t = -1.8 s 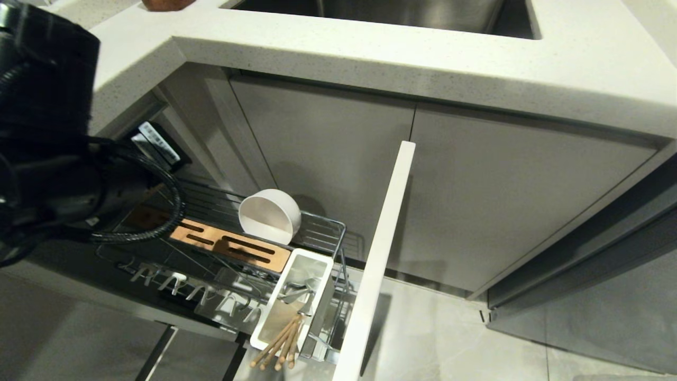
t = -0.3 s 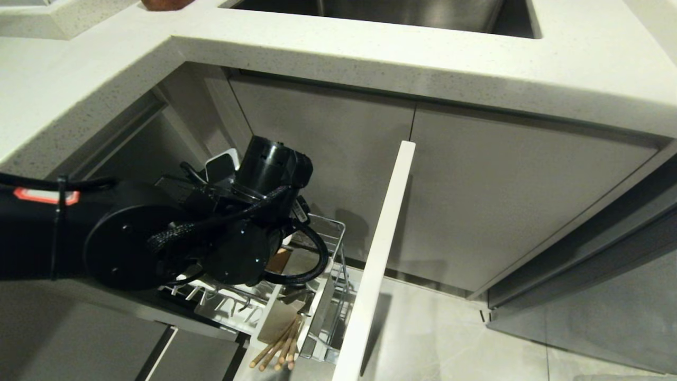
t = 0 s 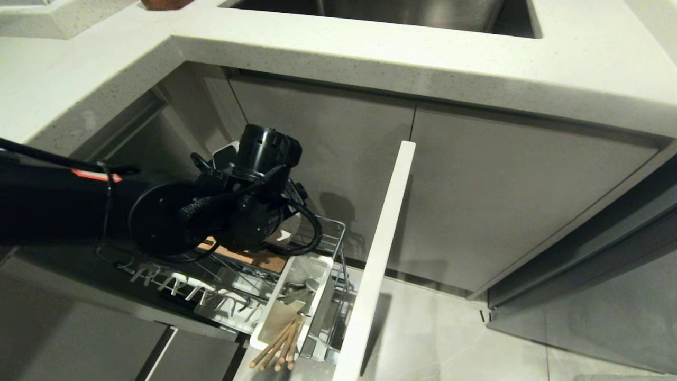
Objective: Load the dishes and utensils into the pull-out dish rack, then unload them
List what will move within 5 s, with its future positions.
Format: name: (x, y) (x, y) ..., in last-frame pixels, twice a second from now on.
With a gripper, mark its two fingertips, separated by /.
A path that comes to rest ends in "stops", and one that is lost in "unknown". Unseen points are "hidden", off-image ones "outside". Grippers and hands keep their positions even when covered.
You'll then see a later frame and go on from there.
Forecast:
white bowl: (270, 217) (270, 217) (266, 212) hidden (235, 187) (190, 106) (60, 20) hidden hidden hidden hidden
black robot gripper: (288, 220)/(243, 195) (273, 217)/(259, 207) (266, 210)/(259, 205) (254, 203)/(247, 197) (236, 184)/(228, 179) (190, 91)/(180, 90) outside outside outside outside outside

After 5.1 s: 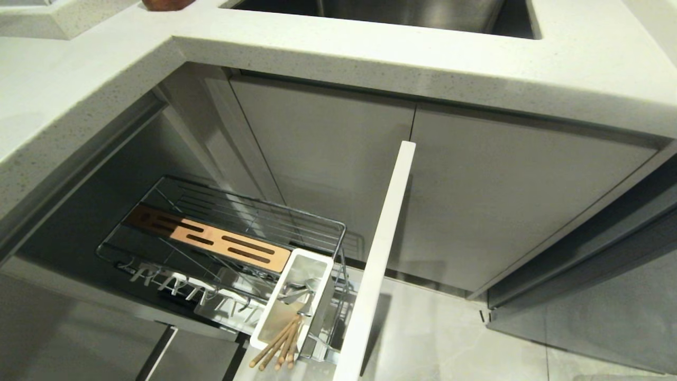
black robot gripper: outside outside outside outside outside outside outside (101, 88)/(89, 78) (212, 192)/(180, 182) (258, 245)/(204, 234) (265, 266)/(216, 250)

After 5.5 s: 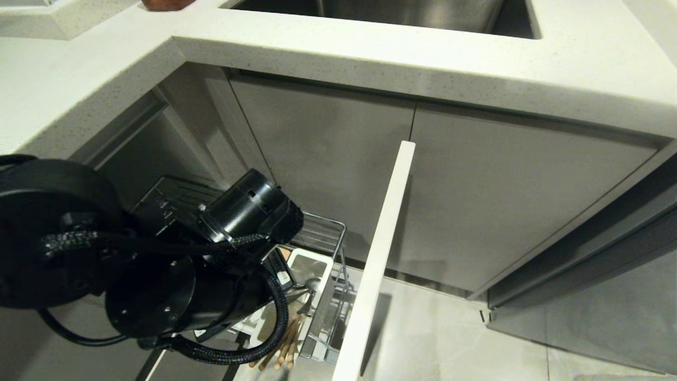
black robot gripper: (273, 285)/(228, 266) (280, 287)/(239, 268) (288, 292)/(250, 272) (295, 299)/(262, 279) (289, 298)/(271, 286) (282, 296)/(274, 290) (281, 295)/(273, 289) (279, 294)/(273, 289) (281, 296)/(275, 291) (281, 297)/(275, 292) (272, 285)/(266, 280)

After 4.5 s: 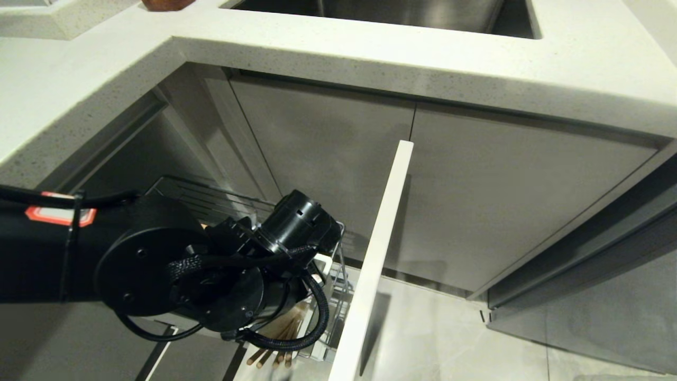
metal spoon: hidden hidden (286, 280) (284, 271) (280, 265) (269, 255) (242, 224) (207, 183) (134, 116) (34, 44) hidden
black robot gripper: (281, 297)/(275, 292) (271, 284)/(265, 279) (260, 270)/(254, 265) (248, 255)/(242, 251) (238, 247)/(231, 243) (220, 238)/(214, 234) (189, 205)/(185, 199) (151, 160)/(153, 152) (44, 85)/(49, 75) outside outside

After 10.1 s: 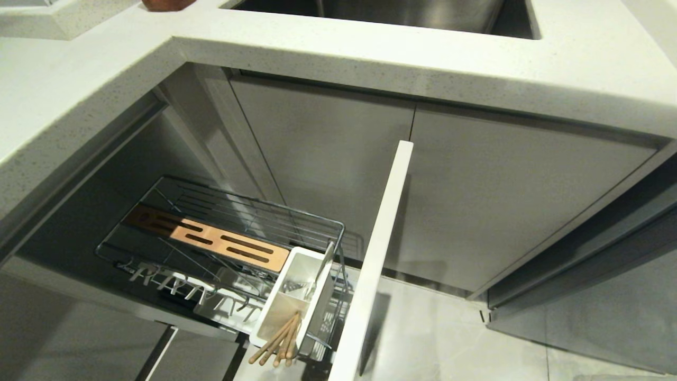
black robot gripper: outside outside outside (120, 225)/(106, 226) (160, 274)/(129, 272) (201, 302)/(152, 303) (257, 322)/(201, 318) (275, 333)/(214, 335) (280, 348)/(212, 348) (284, 352)/(214, 352) (278, 350)/(206, 351)

